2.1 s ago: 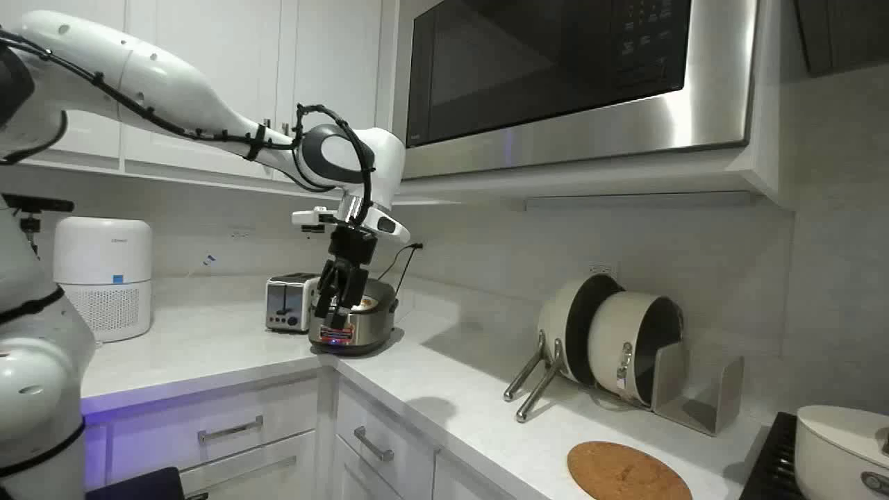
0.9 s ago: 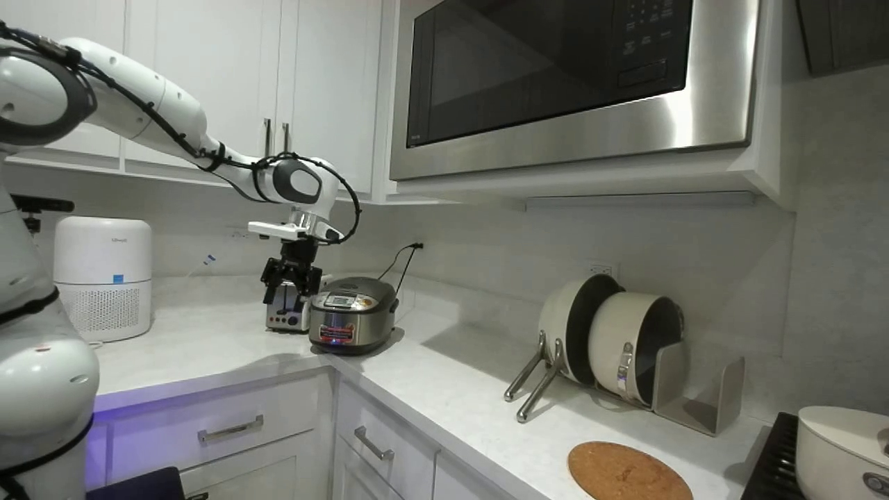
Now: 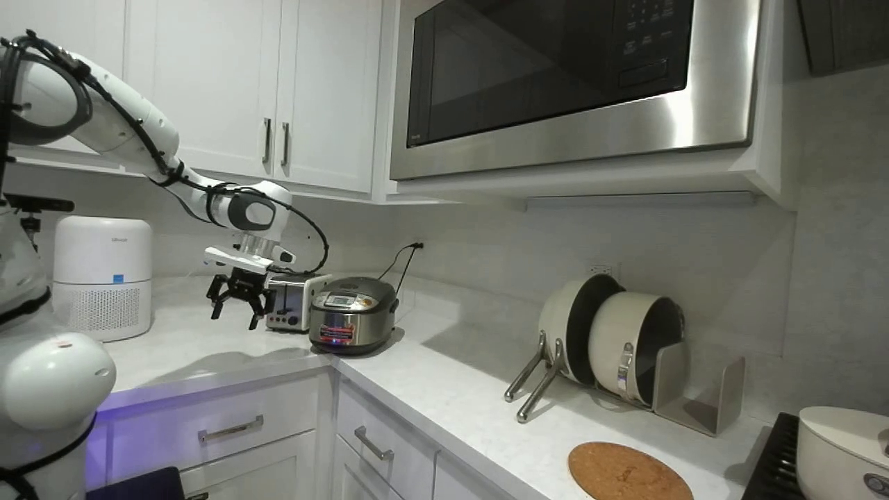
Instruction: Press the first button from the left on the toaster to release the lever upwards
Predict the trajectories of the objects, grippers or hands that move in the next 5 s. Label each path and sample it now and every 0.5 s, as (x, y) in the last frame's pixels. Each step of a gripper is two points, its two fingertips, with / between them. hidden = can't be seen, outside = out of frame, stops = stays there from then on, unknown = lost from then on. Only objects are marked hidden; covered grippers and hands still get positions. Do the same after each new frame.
gripper: (252, 329)/(218, 320) (246, 316)/(213, 311) (252, 313)/(224, 308) (252, 315)/(226, 309) (250, 318)/(224, 312) (247, 319)/(222, 313) (239, 322)/(229, 319) (238, 322)/(238, 322) (234, 327)/(234, 327) (240, 321)/(240, 321) (251, 323)/(251, 323)

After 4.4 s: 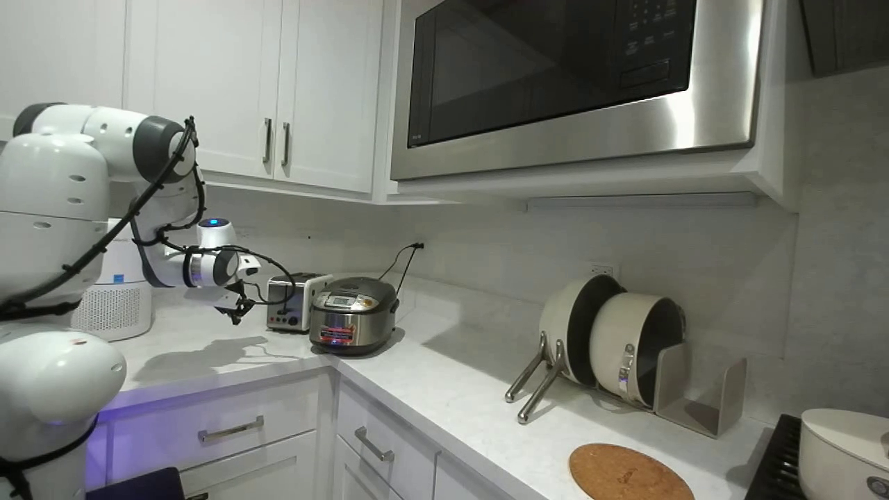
gripper: (238, 322)/(238, 322) (250, 322)/(249, 322) (257, 323)/(257, 323) (264, 321)/(264, 321) stops

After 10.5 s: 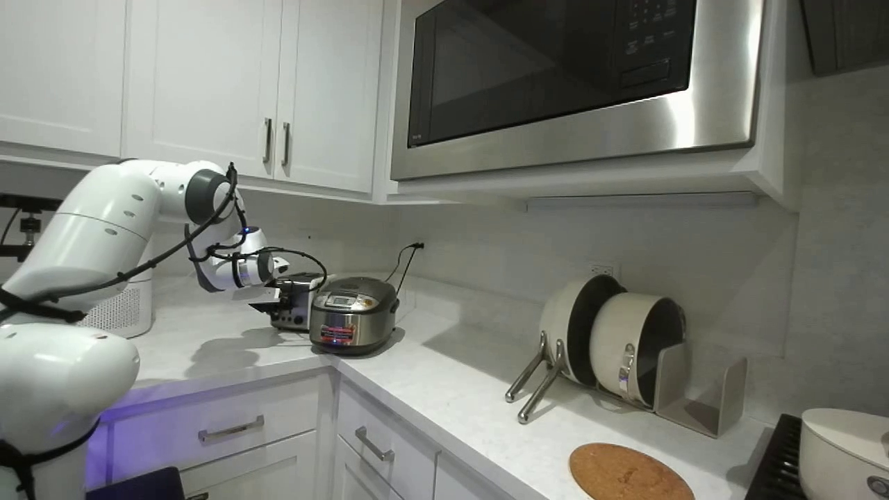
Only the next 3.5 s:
gripper: (276, 318)/(275, 318) (275, 325)/(274, 325) (289, 326)/(289, 326) (281, 324)/(281, 324) (266, 328)/(265, 327) (268, 307)/(258, 304) (277, 295)/(255, 288) (275, 297)/(252, 289)

